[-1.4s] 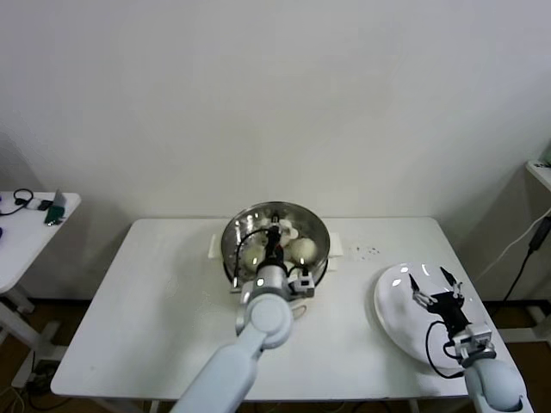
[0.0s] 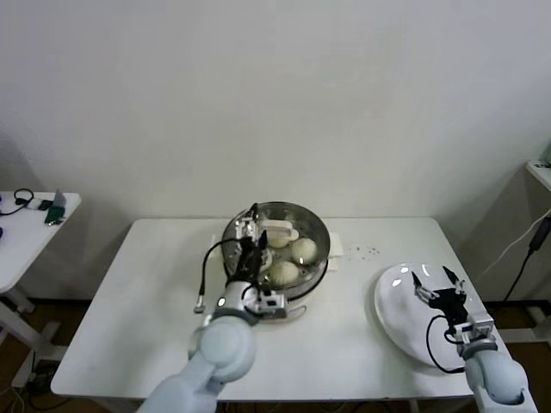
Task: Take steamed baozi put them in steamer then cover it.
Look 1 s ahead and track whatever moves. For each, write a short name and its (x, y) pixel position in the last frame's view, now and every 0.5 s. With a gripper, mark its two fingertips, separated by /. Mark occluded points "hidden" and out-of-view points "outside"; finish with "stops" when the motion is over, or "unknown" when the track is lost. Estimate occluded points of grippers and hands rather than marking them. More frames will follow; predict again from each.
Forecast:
robot's left gripper: (257, 204)/(266, 230) (220, 209)/(244, 234) (158, 246)/(197, 257)
robot's right gripper: (444, 267)/(413, 271) (443, 266)/(411, 271) (433, 271)/(401, 277)

